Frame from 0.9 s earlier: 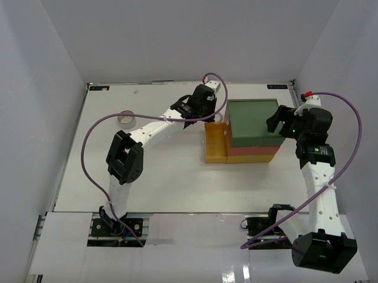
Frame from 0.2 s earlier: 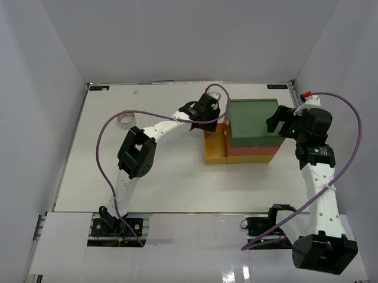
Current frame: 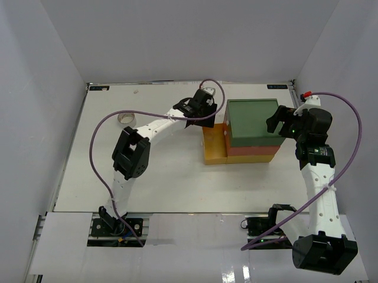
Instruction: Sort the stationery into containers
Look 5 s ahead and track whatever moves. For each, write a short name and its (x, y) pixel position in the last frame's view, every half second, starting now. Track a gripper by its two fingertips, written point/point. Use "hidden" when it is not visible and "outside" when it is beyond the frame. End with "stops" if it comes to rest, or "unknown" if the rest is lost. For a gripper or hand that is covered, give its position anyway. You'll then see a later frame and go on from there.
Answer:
large clear tape roll: (126, 120) (126, 120) (126, 120) (128, 119) (174, 124) (209, 134) (215, 142) (214, 145) stops
robot's left gripper: (200, 121)/(211, 124) (124, 111)/(138, 106) (110, 124)/(121, 119) (118, 122)/(119, 122) (169, 118)/(169, 117) (201, 132)/(202, 133) (207, 140)/(210, 141) (206, 140)/(214, 142) (188, 130)/(196, 132) (186, 143)/(193, 145) (194, 140)/(201, 142)

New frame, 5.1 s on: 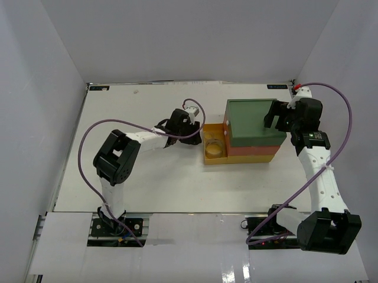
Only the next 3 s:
yellow drawer: (225, 144) (240, 143) (246, 143) stops
robot's left gripper: (194, 140)/(202, 141) (214, 136)/(222, 138) (214, 136)/(222, 137) (170, 119)/(188, 121) (117, 135)/(138, 135) (116, 153)/(137, 152) (116, 153)/(136, 151)
robot's right gripper: (266, 117)/(286, 120) (262, 118)/(281, 120) (264, 117)/(283, 119) (286, 113)/(312, 114) (277, 135)/(302, 134) (273, 149)/(297, 147) (269, 152)/(292, 151)

